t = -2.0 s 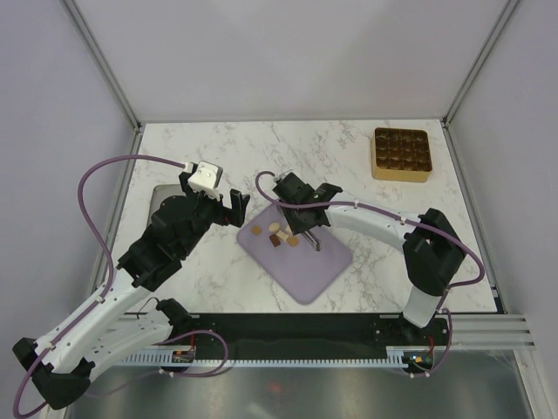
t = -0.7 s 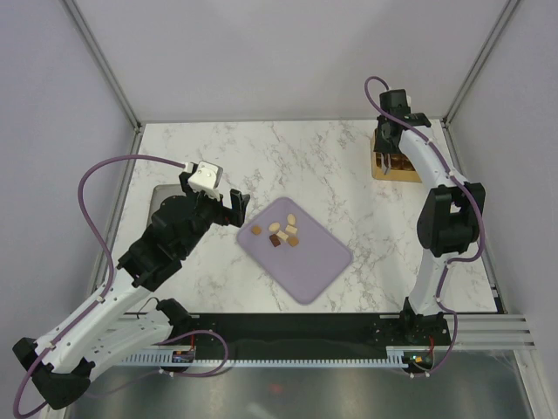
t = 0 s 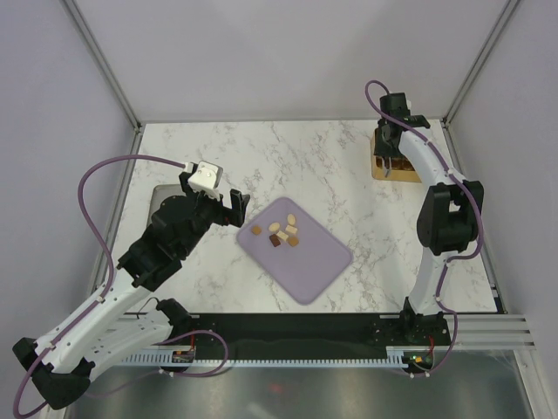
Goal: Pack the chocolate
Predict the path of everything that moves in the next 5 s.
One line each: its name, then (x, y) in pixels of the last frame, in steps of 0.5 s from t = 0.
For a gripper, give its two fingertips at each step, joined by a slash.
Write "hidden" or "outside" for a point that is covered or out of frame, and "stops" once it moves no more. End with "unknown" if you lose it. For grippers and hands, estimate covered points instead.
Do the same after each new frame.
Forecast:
metal tongs: (385, 155) (367, 167) (348, 179) (332, 201) (322, 231) (319, 240) (330, 221) (346, 193) (365, 166) (395, 149) (400, 152)
robot's right gripper: (382, 156)/(391, 157) (380, 157)/(392, 159) (370, 157)/(383, 158) (326, 207)/(338, 203) (314, 244)/(325, 236) (315, 246)/(326, 238) (316, 246)/(323, 241) (318, 232)/(324, 227) (363, 164)/(371, 163) (391, 149)/(399, 150) (397, 152)/(404, 153)

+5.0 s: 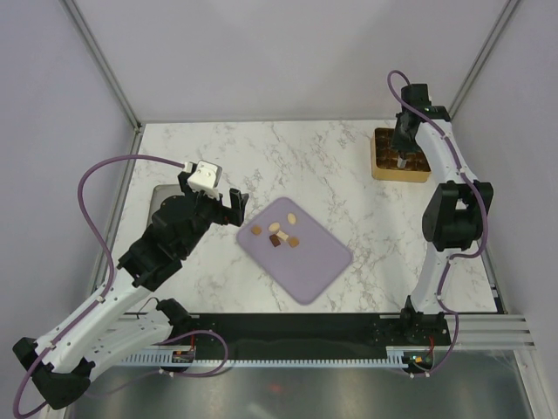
metal tongs: (400, 152) (398, 153) (391, 151) (362, 175) (319, 219) (311, 231) (311, 232) (329, 208) (365, 169) (399, 153) (405, 153)
robot's right gripper: (397, 151)/(404, 153) (392, 155)/(402, 157) (391, 155)/(402, 157) (335, 174)/(347, 172) (306, 227)/(318, 222) (307, 235)/(319, 229) (308, 236)/(318, 231) (310, 223)/(318, 220) (363, 167)/(372, 167) (401, 155)/(409, 157) (405, 154)/(414, 155)

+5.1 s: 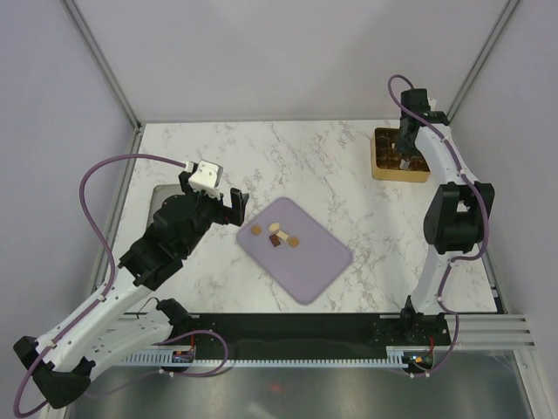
metal tongs: (405, 153) (405, 153) (406, 153) (398, 149) (346, 192) (321, 236) (318, 249) (317, 255) (318, 258) stops
robot's right gripper: (403, 154)/(412, 156) (401, 154)/(411, 156) (404, 156)/(416, 158) (399, 153)/(412, 156) (335, 184)/(348, 182) (314, 246)/(327, 239) (311, 257)/(324, 249) (313, 261)/(326, 253) (313, 263)/(325, 255) (317, 264)/(327, 257) (319, 262)/(328, 256)

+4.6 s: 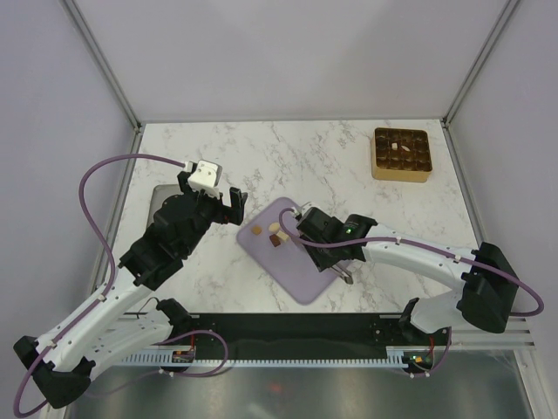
metal tongs: (322, 260) (321, 258) (322, 245) (317, 231) (314, 247) (312, 253) (314, 257) (317, 253) (327, 234) (374, 168) (411, 153)
robot's right gripper: (318, 264)/(328, 257) (317, 260)/(326, 255) (318, 249)/(327, 243) (313, 232)/(325, 226) (311, 256)/(324, 247) (309, 261)/(321, 253) (309, 263)/(319, 256) (315, 261)/(324, 255) (321, 240)/(330, 234) (366, 170)/(377, 169) (413, 153)/(423, 155)

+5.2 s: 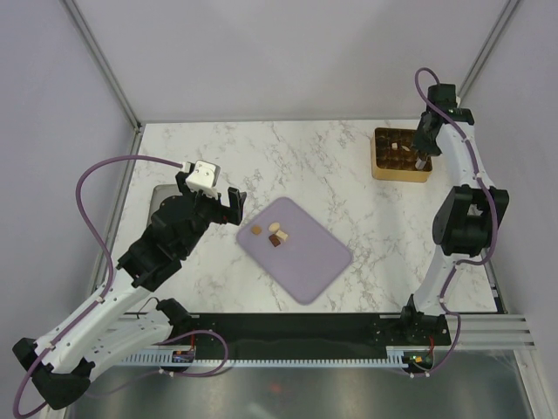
metal tongs: (423, 150) (421, 152) (420, 152) (400, 149) (340, 186) (315, 225) (315, 241) (314, 250) (314, 252) (323, 244) (347, 215)
white rectangular chocolate: (282, 236) (282, 236) (282, 236) (282, 236) (282, 236) (282, 236) (282, 236) (282, 235) (285, 233) (293, 228) hidden
robot's right gripper: (418, 151)/(427, 154) (416, 152)/(426, 155) (414, 154)/(426, 158) (409, 148)/(421, 152) (321, 184)/(334, 181) (307, 234)/(318, 227) (308, 249)/(318, 240) (310, 256)/(320, 248) (308, 258)/(316, 251) (316, 252)/(323, 247) (333, 214)/(340, 212)

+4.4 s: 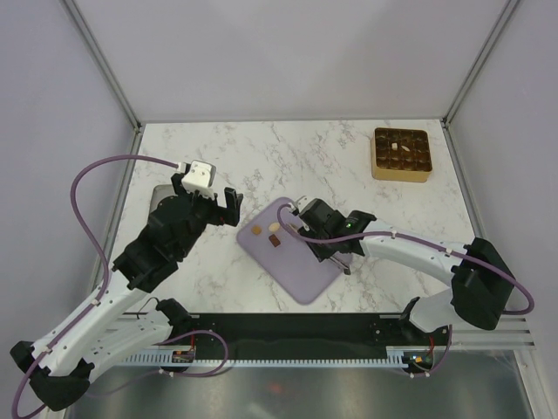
metal tongs: (318, 250) (342, 220) (366, 191) (389, 162) (387, 168) (386, 168) (373, 175) (338, 197) (312, 229) (300, 251) (301, 261)
white rectangular chocolate: (293, 228) hidden hidden hidden hidden hidden hidden (381, 157) stops
robot's right gripper: (316, 253)/(322, 248) (324, 226)/(331, 222) (370, 171)/(378, 171) (386, 161)/(394, 162) (382, 167)/(390, 169) (382, 167)/(392, 169) (381, 166)/(392, 168) (337, 183)/(349, 181) (303, 237)/(315, 230) (295, 259)/(307, 250) (293, 266)/(304, 257)

